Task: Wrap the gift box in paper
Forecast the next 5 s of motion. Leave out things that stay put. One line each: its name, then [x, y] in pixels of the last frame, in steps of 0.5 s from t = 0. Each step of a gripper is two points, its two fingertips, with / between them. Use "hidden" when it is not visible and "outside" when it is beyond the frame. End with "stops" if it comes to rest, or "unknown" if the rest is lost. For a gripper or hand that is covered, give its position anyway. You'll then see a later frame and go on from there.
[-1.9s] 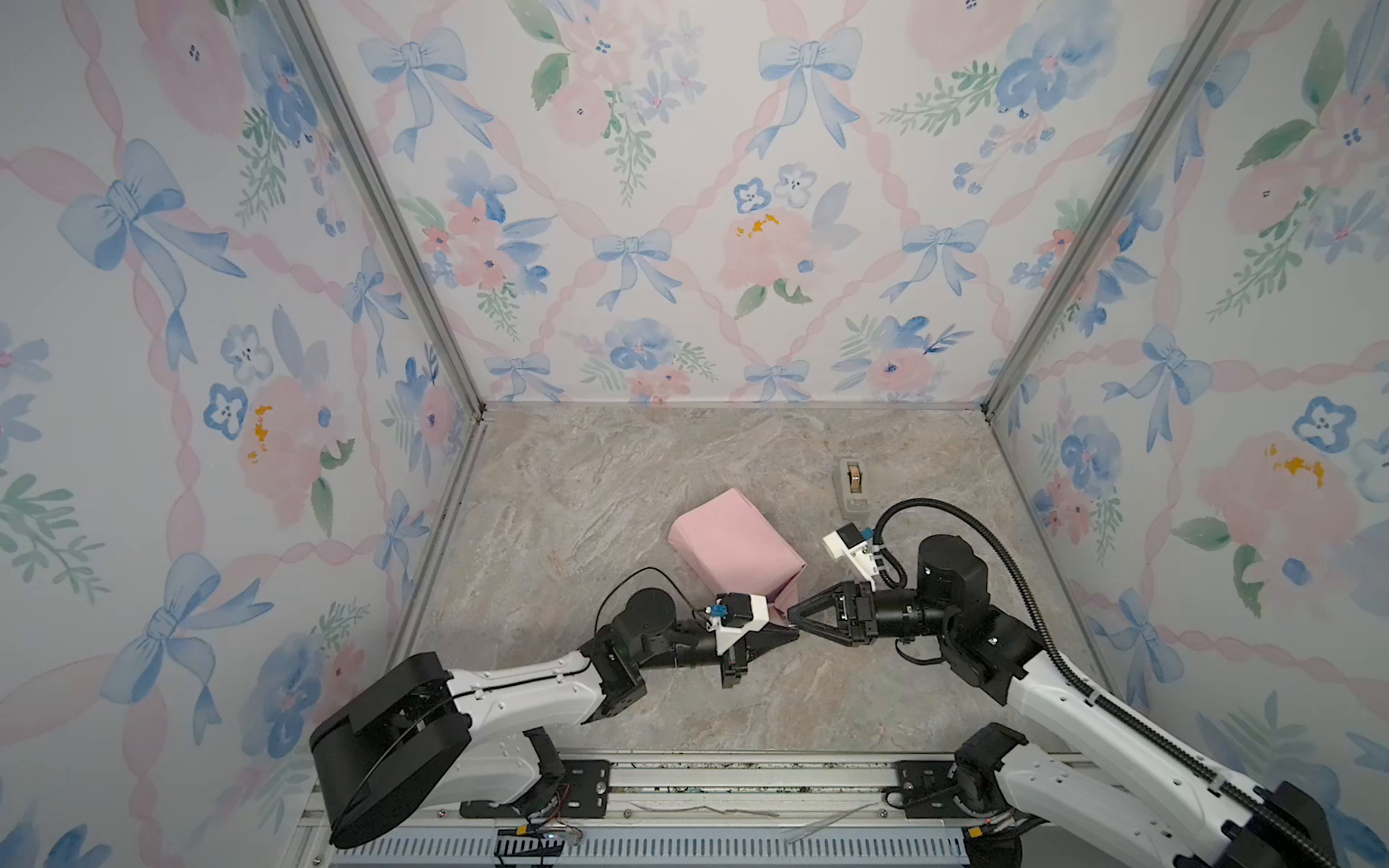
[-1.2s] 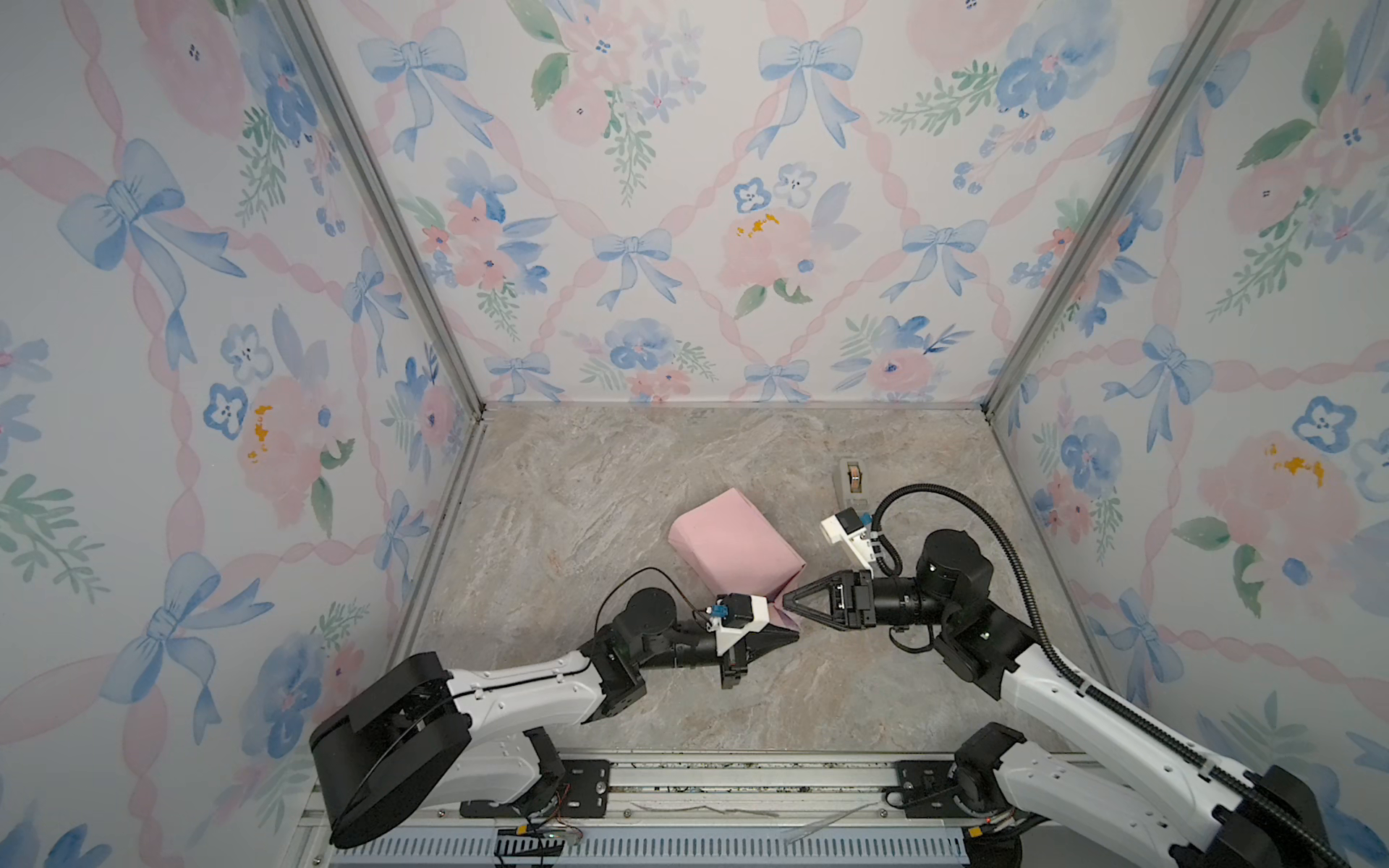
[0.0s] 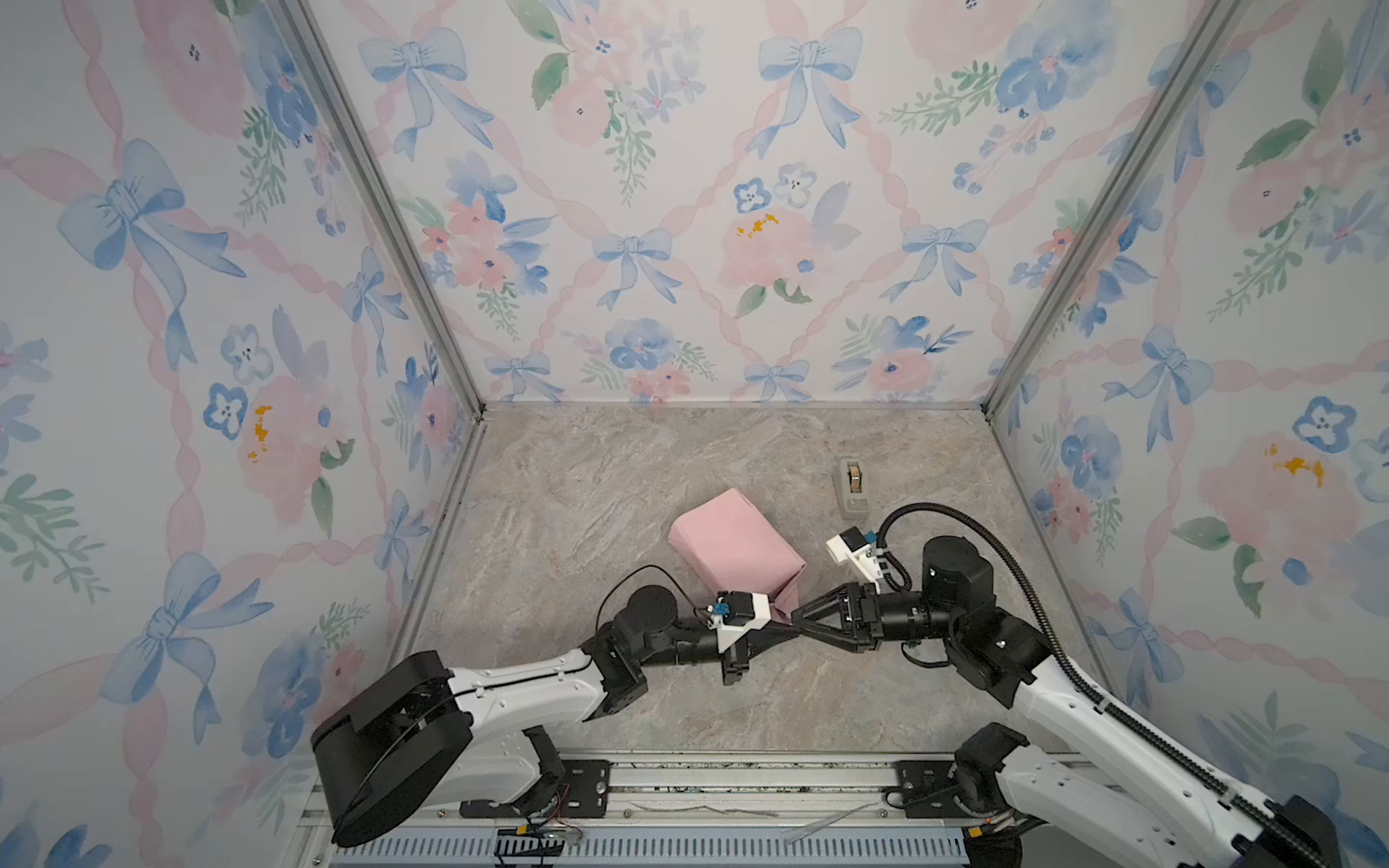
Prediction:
robot's left gripper: [798, 632]/[798, 634] [799, 634]/[799, 636] [799, 634]/[799, 636] [799, 634]/[799, 636] [798, 633]/[799, 635] [783, 600]/[792, 630] [774, 612]/[781, 642] [781, 639]/[778, 661] [786, 623]/[784, 639] [782, 605]/[780, 621] [776, 591]/[774, 613]
robot's right gripper: [792, 618]/[795, 627] [782, 602]/[782, 609] [775, 592]/[774, 598] [775, 596]/[774, 598] [775, 598]/[775, 598] [795, 577]/[795, 577] [848, 536]/[848, 536] [892, 556]/[893, 556] [900, 559]/[900, 559] stops

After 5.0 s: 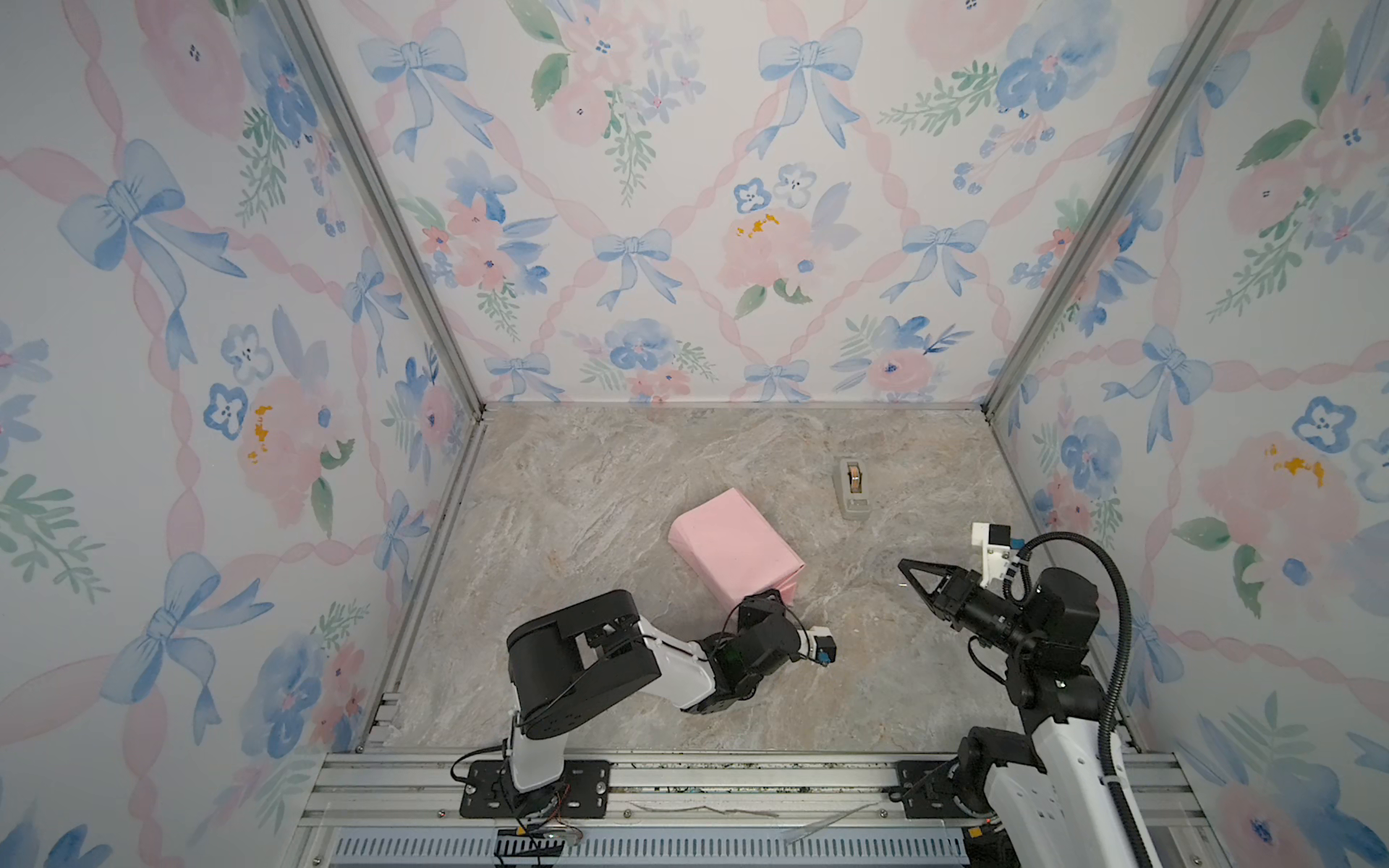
robot's left gripper: [776, 591]/[774, 613] [770, 577]/[769, 604] [767, 574]/[769, 604] [755, 564]/[764, 597] [748, 565]/[761, 594] [744, 566]/[758, 589] stops
robot's right gripper: [901, 562]/[901, 563] [900, 564]/[900, 565] [900, 565]/[900, 565] [899, 566]/[899, 566] [898, 567]/[898, 567] [859, 569]/[859, 569] [810, 575]/[810, 575] [771, 574]/[771, 574] [752, 563]/[752, 563] stops

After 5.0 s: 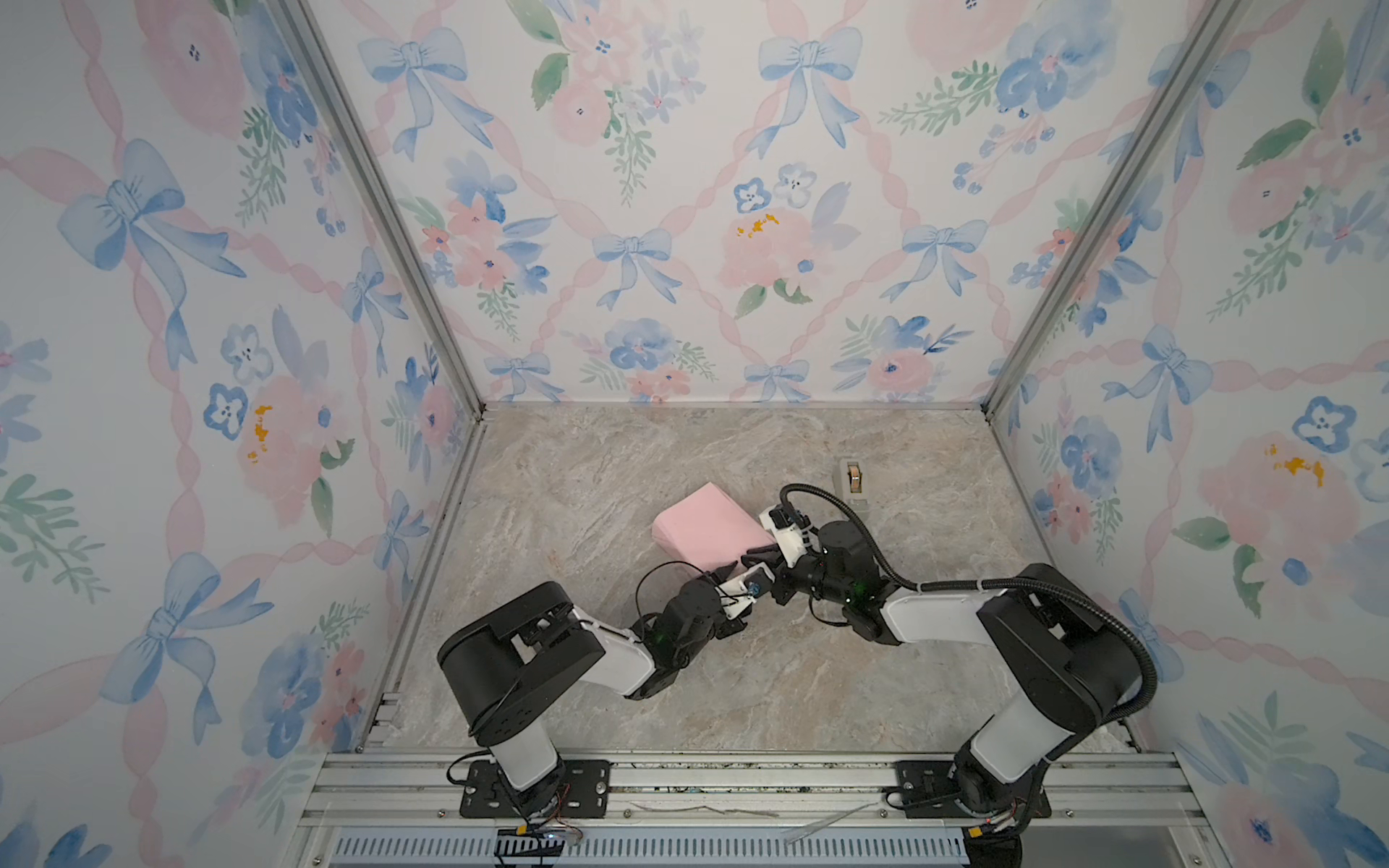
robot's left gripper: [736, 565]/[750, 585] [736, 565]/[750, 584] [737, 565]/[750, 584] [737, 565]/[750, 584] [737, 565]/[750, 584] [737, 565]/[750, 584] [737, 565]/[751, 584] [732, 558]/[754, 587] [677, 530]/[723, 552] [645, 562]/[688, 560] [667, 573]/[702, 565]
robot's right gripper: [743, 560]/[749, 554] [745, 562]/[764, 546] [766, 559]/[778, 551] [764, 595]/[766, 594] [755, 585]/[756, 585] [763, 585]/[769, 582] [759, 588]/[759, 588] [758, 577]/[771, 571] [751, 520]/[779, 512] [750, 577]/[777, 575] [750, 543]/[780, 544]

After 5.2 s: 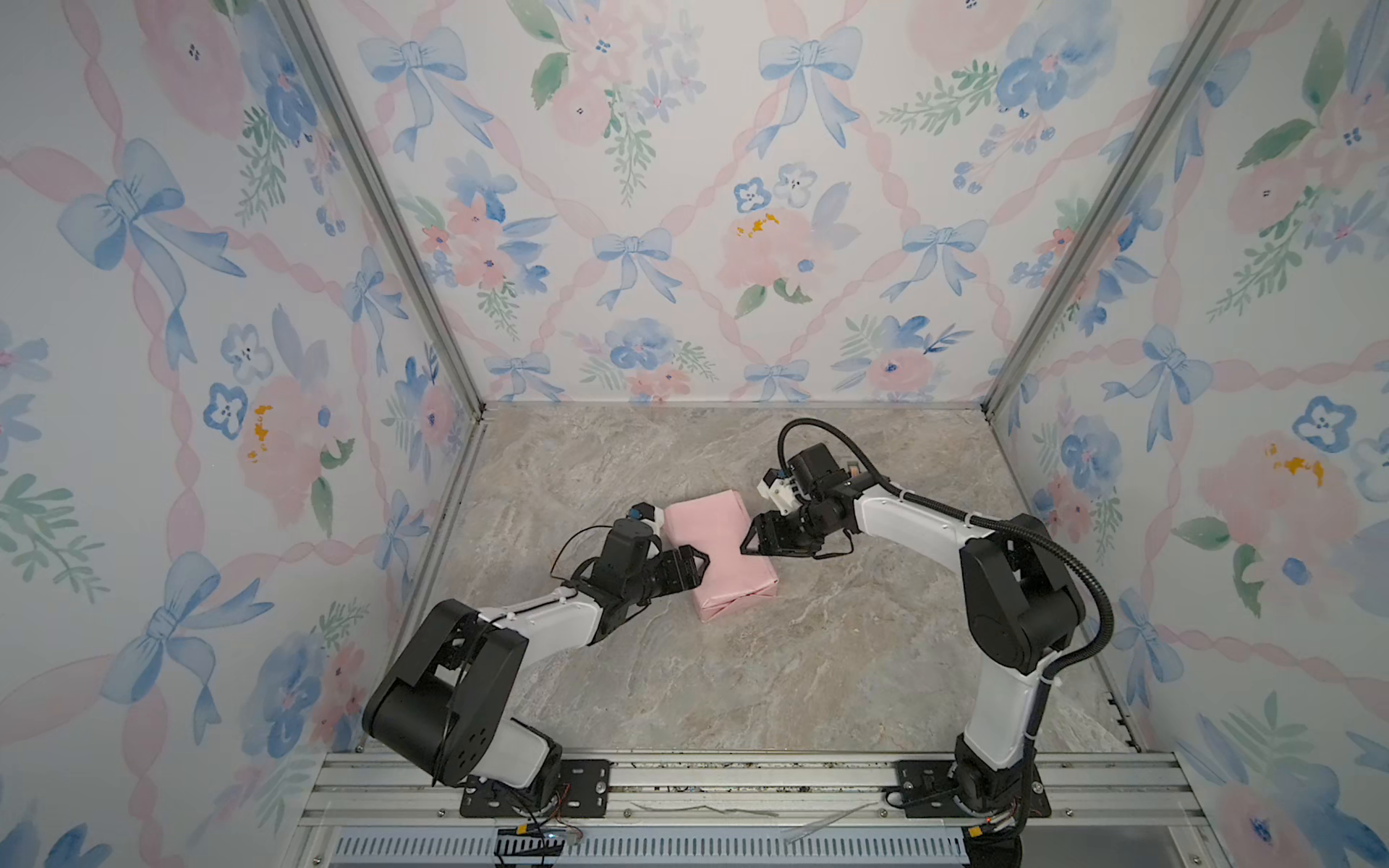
gift box in pink wrapping paper: [721, 551] [734, 547] [749, 542] [762, 544] [776, 549] [782, 562] [783, 577] stops
robot's left gripper: [675, 568]/[708, 559] [695, 556]/[724, 558] [713, 546]/[741, 560] [727, 524]/[754, 541] [746, 522]/[771, 542] [741, 574]/[764, 597] [722, 602]/[752, 631] [733, 558]/[772, 586] [734, 546]/[772, 566] [724, 550]/[762, 562] [721, 561]/[759, 568]
robot's right gripper: [742, 551]/[769, 552] [754, 556]/[766, 555] [772, 561]/[784, 555] [783, 556]/[795, 550] [803, 557]/[816, 550] [803, 602]/[815, 594] [801, 616]/[827, 598] [801, 594]/[830, 579] [798, 574]/[827, 564] [801, 571]/[831, 564] [804, 579]/[833, 577]

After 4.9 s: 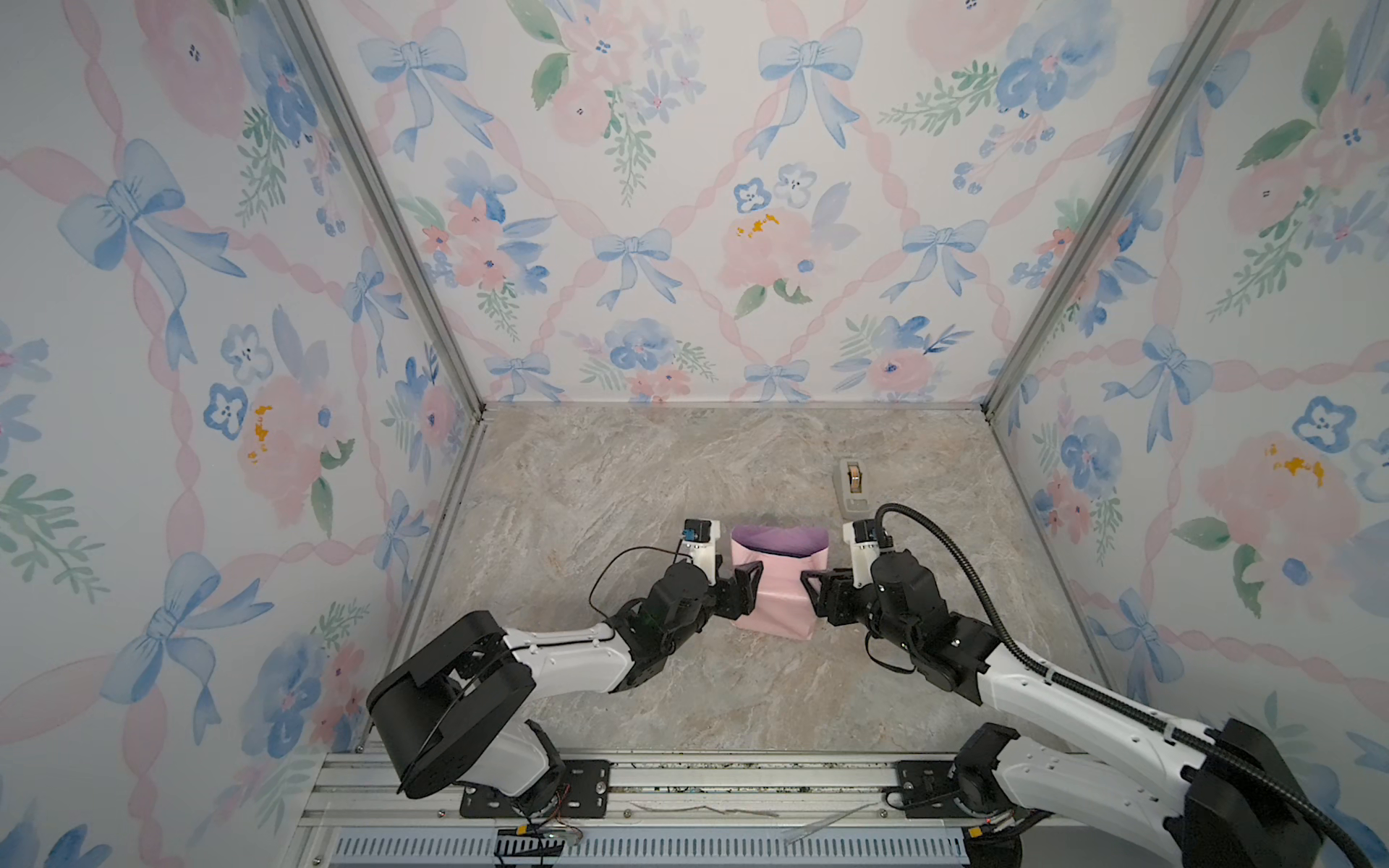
robot's left gripper: [721, 560]/[759, 567] [716, 560]/[755, 566] [718, 554]/[758, 564] [713, 556]/[745, 562] [711, 550]/[739, 554] stops
robot's right gripper: [805, 578]/[834, 575] [800, 574]/[829, 572] [801, 582]/[831, 577] [793, 567]/[813, 564] [791, 568]/[814, 563] [793, 566]/[813, 563] [807, 567]/[822, 565] [806, 563]/[814, 562] [807, 563]/[809, 563] [796, 562]/[817, 557] [840, 545]/[859, 548]

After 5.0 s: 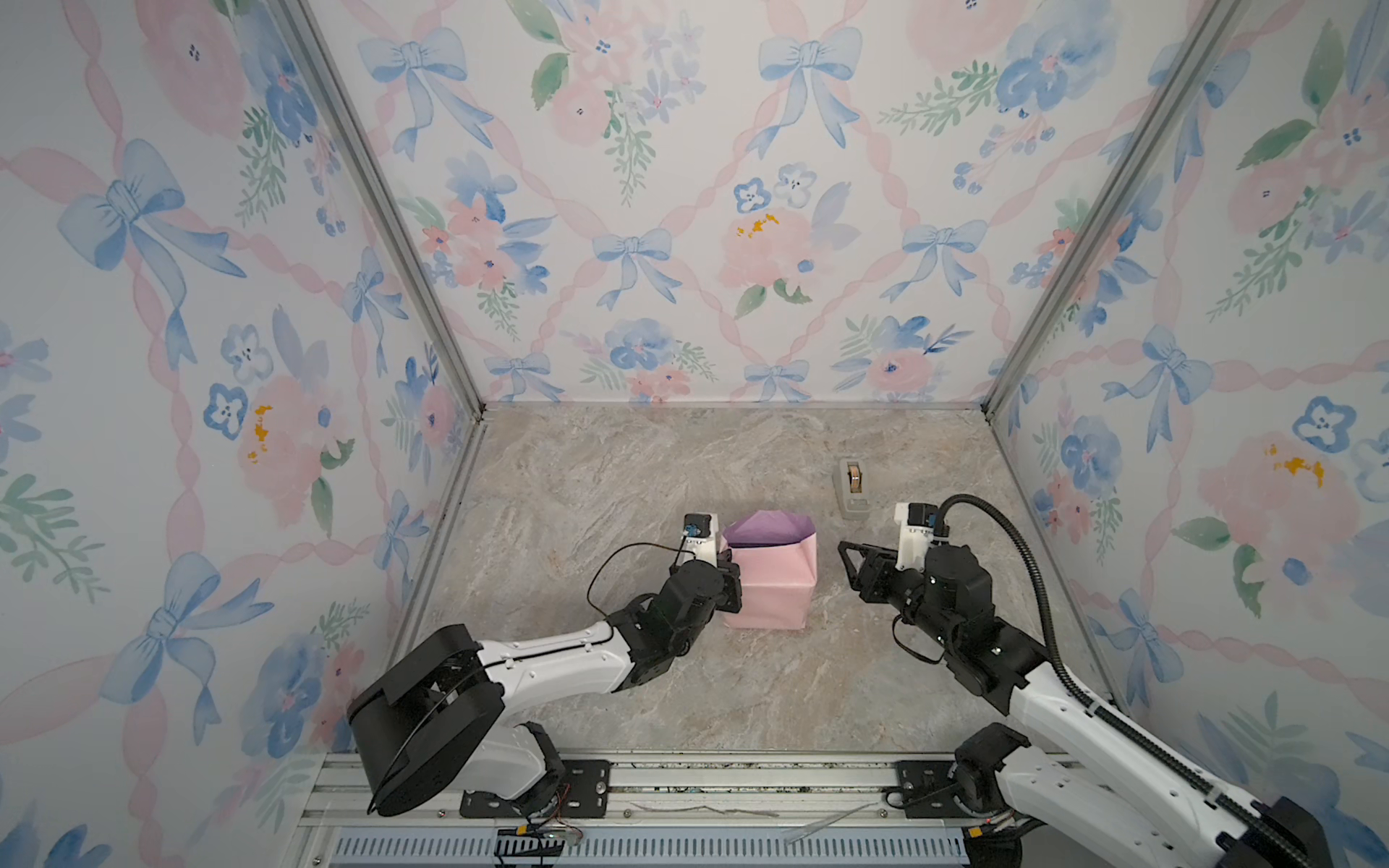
robot's left gripper: [730, 552]/[731, 552] [729, 552]/[733, 552] [722, 550]/[741, 553] [676, 520]/[705, 522] [694, 544]/[722, 547] [715, 545]/[740, 551] [713, 545]/[737, 553] [731, 533]/[750, 546] [743, 524]/[757, 542] [758, 530]/[767, 549] [766, 525]/[772, 538]
robot's right gripper: [840, 545]/[859, 548] [805, 560]/[826, 560] [798, 569]/[821, 567] [796, 569]/[819, 566] [793, 570]/[815, 567] [790, 570]/[812, 566] [782, 554]/[803, 547] [779, 564]/[799, 554] stops

